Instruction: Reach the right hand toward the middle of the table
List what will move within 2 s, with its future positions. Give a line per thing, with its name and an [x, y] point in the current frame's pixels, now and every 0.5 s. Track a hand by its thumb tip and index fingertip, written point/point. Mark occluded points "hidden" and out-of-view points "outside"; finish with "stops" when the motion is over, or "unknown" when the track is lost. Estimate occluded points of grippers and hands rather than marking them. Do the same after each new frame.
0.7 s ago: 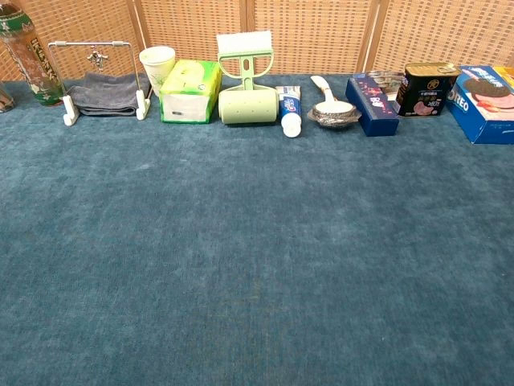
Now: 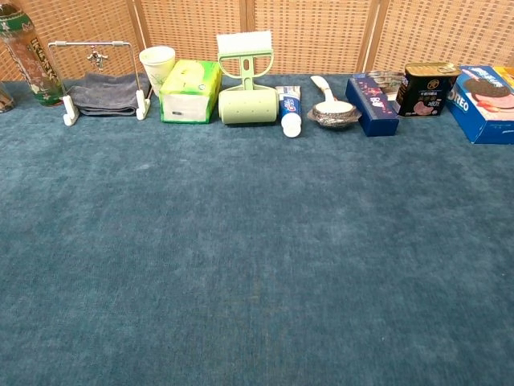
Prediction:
five-fingered robot hand: outside outside [468, 149]/[461, 146] [419, 156]/[410, 155] [330, 203]/[320, 205]

